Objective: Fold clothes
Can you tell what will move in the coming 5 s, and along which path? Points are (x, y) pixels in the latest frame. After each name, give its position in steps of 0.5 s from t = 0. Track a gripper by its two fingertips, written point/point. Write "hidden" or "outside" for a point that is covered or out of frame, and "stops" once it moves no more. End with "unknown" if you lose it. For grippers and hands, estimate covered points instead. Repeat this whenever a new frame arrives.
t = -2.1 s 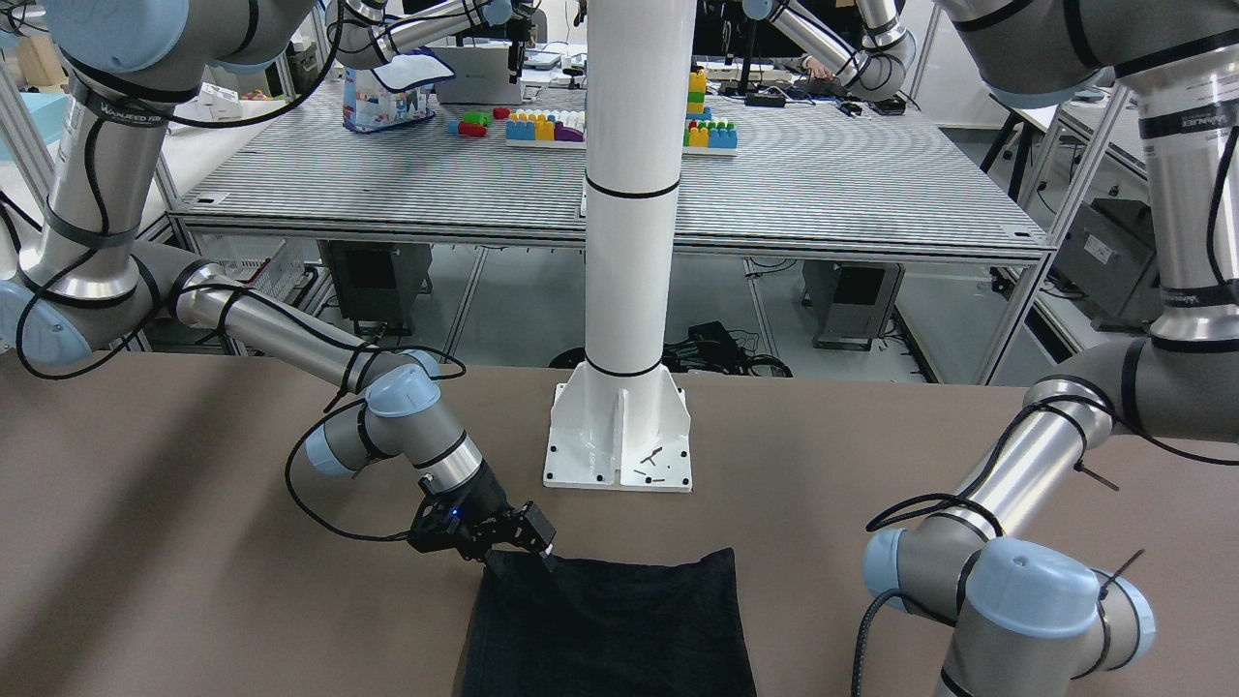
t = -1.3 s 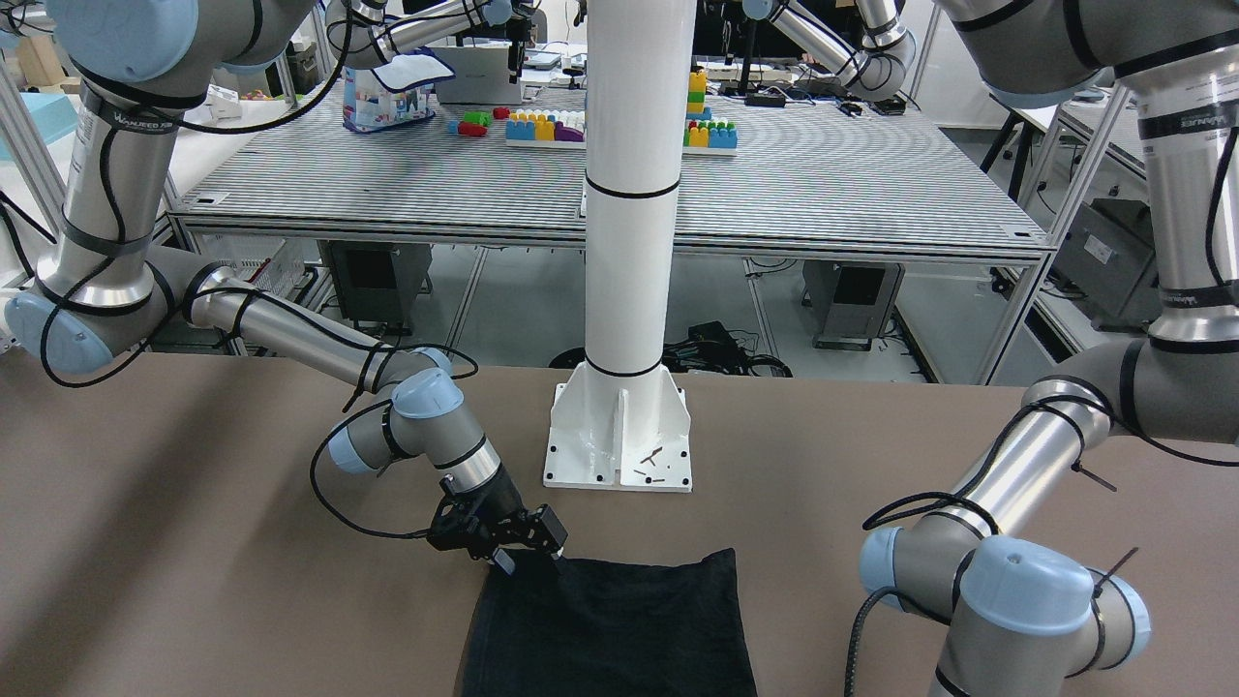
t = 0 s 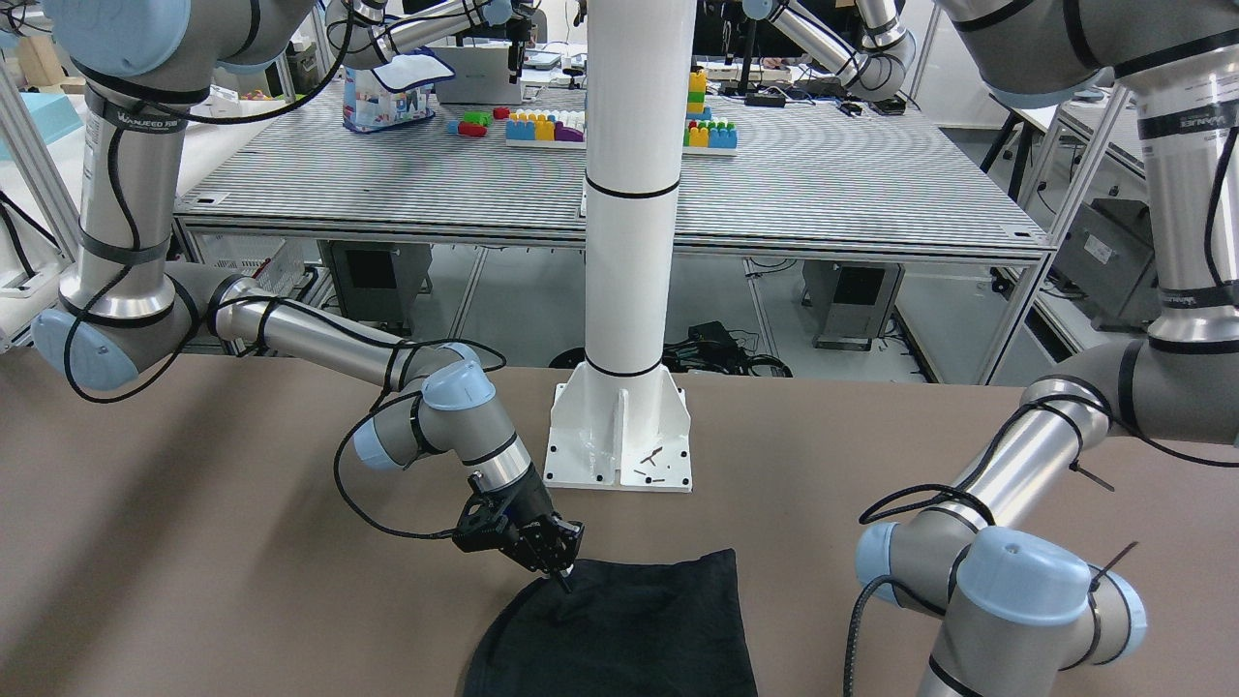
black garment: (616, 637) (618, 635) (618, 633) (618, 631) (618, 631) (618, 631) (617, 631) (616, 631) (616, 627) (620, 607) (623, 590)
left gripper: (563, 587)/(569, 585) (569, 586)/(575, 584) (572, 581)/(578, 579) (575, 575)/(581, 573) (575, 575)/(581, 573) (575, 575)/(581, 573) (575, 575)/(581, 573) (574, 576)/(580, 574) (574, 568)/(579, 565) (576, 518)/(582, 515) (578, 475)/(583, 471)
right gripper: outside outside outside (697, 598)/(745, 602) (697, 584)/(745, 588) (697, 568)/(744, 572) (697, 559)/(742, 565) (700, 558)/(725, 562) (703, 549)/(710, 551) (703, 506)/(709, 509) (704, 469)/(710, 473)

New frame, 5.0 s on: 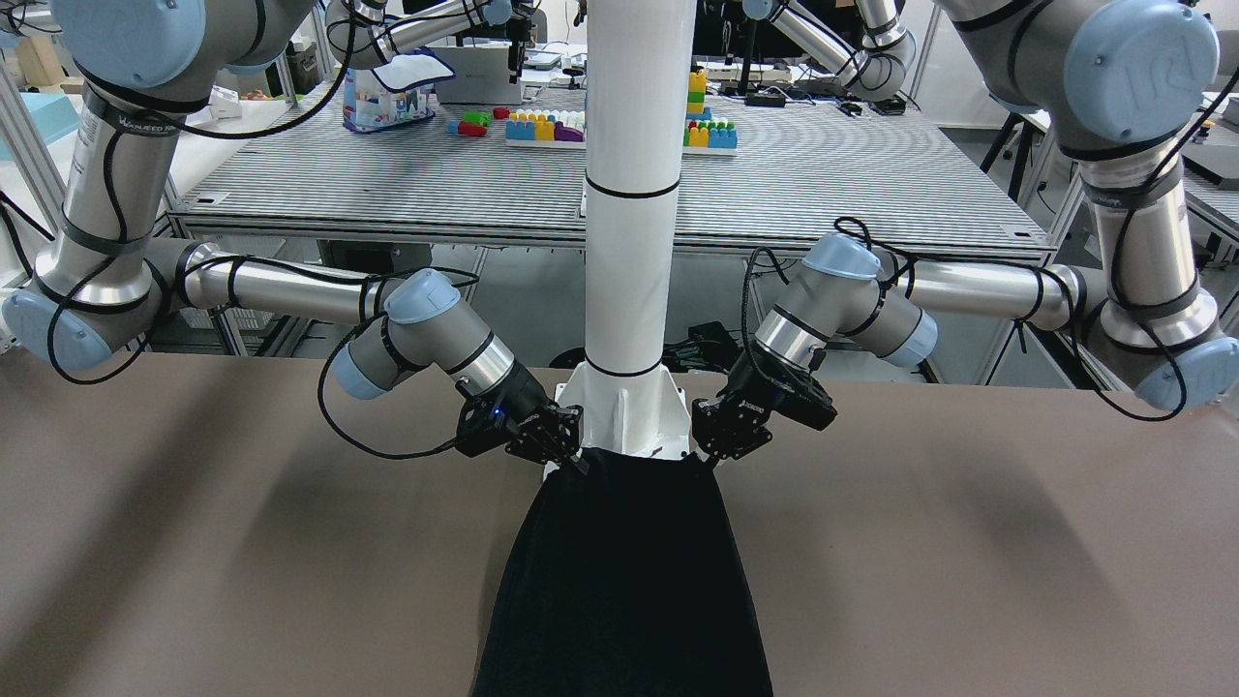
black garment: (623, 589) (625, 607) (629, 629) (633, 652) (635, 666) (635, 671) (635, 676) (634, 678) (631, 678) (626, 677) (621, 676)
left gripper: (579, 472)/(585, 469) (558, 515)/(565, 511) (550, 573)/(558, 569) (546, 634)/(554, 630) (544, 668)/(552, 664) outside outside outside outside outside outside
right gripper: (703, 465)/(709, 469) (726, 533)/(733, 536) (742, 585)/(750, 587) (757, 632)/(766, 636) (765, 658)/(774, 662) outside outside outside outside outside outside

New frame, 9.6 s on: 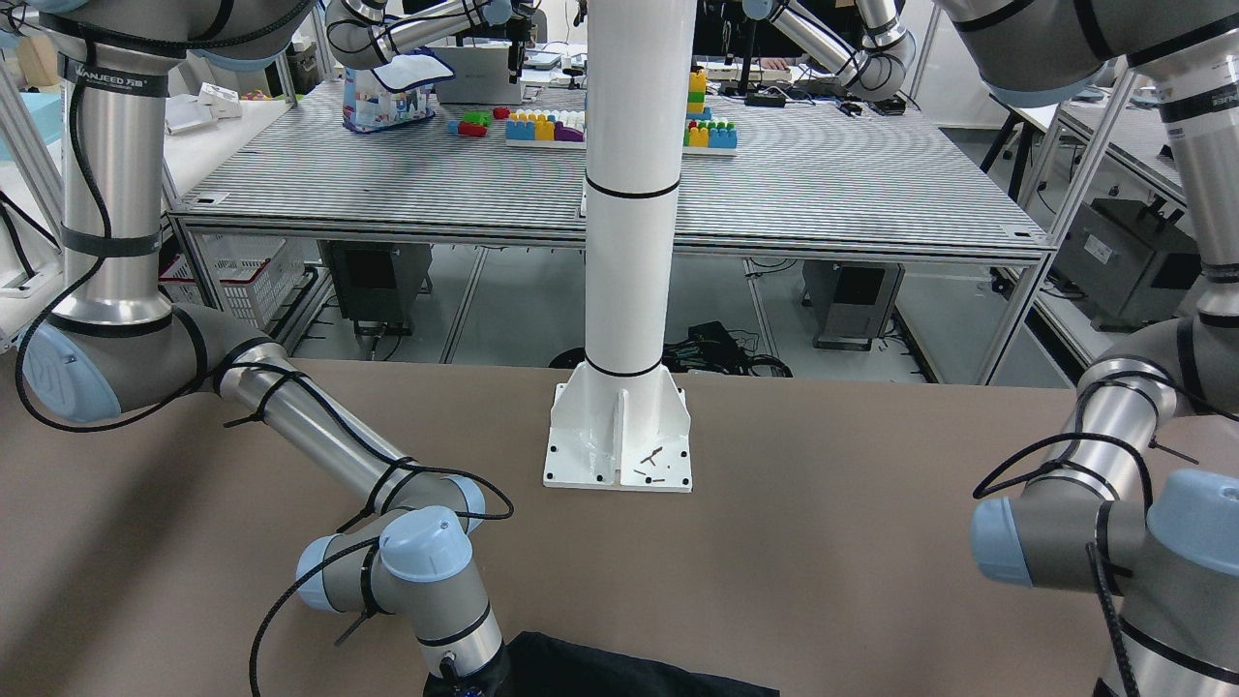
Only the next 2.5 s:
black garment: (621, 676) (616, 678) (611, 681) (606, 683) stops

